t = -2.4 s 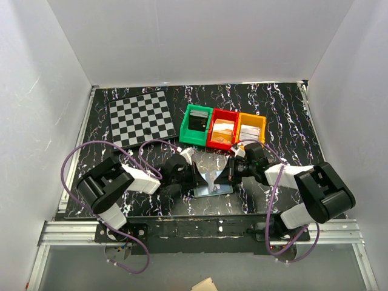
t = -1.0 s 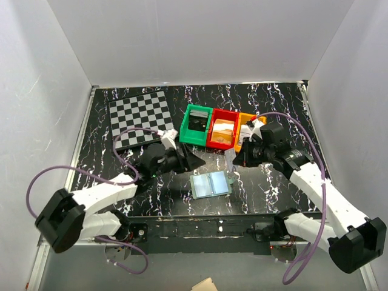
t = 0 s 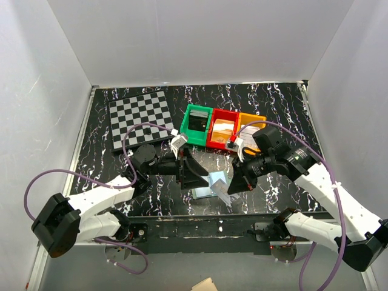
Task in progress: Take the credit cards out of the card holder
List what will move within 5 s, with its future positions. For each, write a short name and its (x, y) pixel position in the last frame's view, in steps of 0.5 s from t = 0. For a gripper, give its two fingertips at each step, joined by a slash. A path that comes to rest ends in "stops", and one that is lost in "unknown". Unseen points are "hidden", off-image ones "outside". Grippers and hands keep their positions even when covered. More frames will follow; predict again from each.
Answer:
silver credit card: (224, 192) (224, 193) (224, 194) (224, 195) (224, 195) (224, 195) (231, 169) (241, 142) (246, 138) (250, 141) (252, 138)
robot's left gripper: (208, 174)/(209, 184) (214, 180)/(214, 189) (215, 188)/(215, 192) (216, 191)/(216, 192) (216, 192)/(215, 193) (216, 189)/(215, 193) (190, 163)/(195, 170) (188, 165)/(193, 169) (191, 167)/(196, 171) (191, 172)/(195, 175) (190, 174)/(195, 177)
robot's right gripper: (227, 192)/(227, 192) (225, 194)/(225, 194) (225, 194)/(225, 194) (224, 192)/(225, 191) (225, 189)/(225, 189) (224, 189)/(224, 189) (230, 168)/(230, 168) (242, 137)/(242, 137) (250, 140)/(250, 140) (252, 140)/(252, 140) (254, 137)/(254, 137)

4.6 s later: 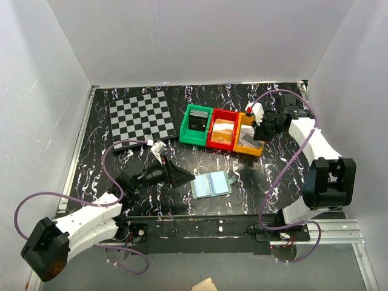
robot's left gripper: (190, 173)/(195, 176) (190, 175)/(194, 178) (189, 177)/(194, 179) (189, 178)/(193, 180) (189, 179)/(194, 181) (189, 179)/(194, 181) stops

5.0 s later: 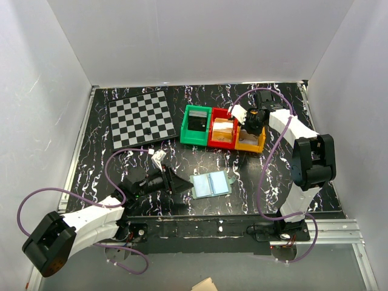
robot's left gripper: (189, 182)/(193, 184) (189, 182)/(193, 184) (189, 183)/(193, 185) (189, 183)/(193, 185) (181, 179)/(193, 177) (178, 184)/(190, 181) (180, 185)/(193, 182) (180, 185)/(192, 182) (180, 185)/(192, 182) (181, 186)/(194, 184) (189, 187)/(204, 186)
robot's right gripper: (248, 133)/(248, 133) (249, 132)/(249, 132) (249, 131)/(249, 130) (247, 114)/(250, 109) (223, 109)/(242, 101) (231, 163)/(248, 164) (231, 181)/(242, 183) (231, 181)/(238, 182) (234, 181)/(234, 181) (232, 178)/(232, 178) (229, 182)/(229, 182)

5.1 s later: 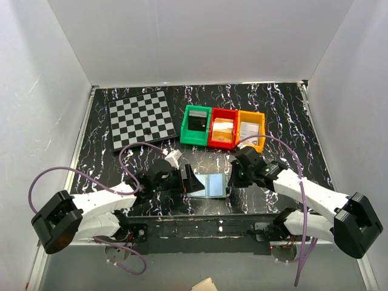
robot's left gripper: (190, 188)/(204, 186) (190, 188)/(205, 186) (190, 188)/(206, 186) (192, 189)/(207, 187) (201, 189)/(216, 189) (208, 188)/(222, 189) (215, 190)/(229, 192) (211, 180)/(223, 183) (194, 183)/(199, 183) (195, 188)/(196, 188) (192, 189)/(193, 189)
robot's right gripper: (229, 184)/(229, 184) (230, 186)/(230, 186) (230, 187)/(230, 187) (230, 188)/(230, 188) (230, 187)/(230, 187) (230, 187)/(230, 187) (230, 187)/(236, 187) (229, 186)/(234, 186) (209, 183)/(214, 183) (204, 183)/(209, 184) (204, 185)/(209, 186)

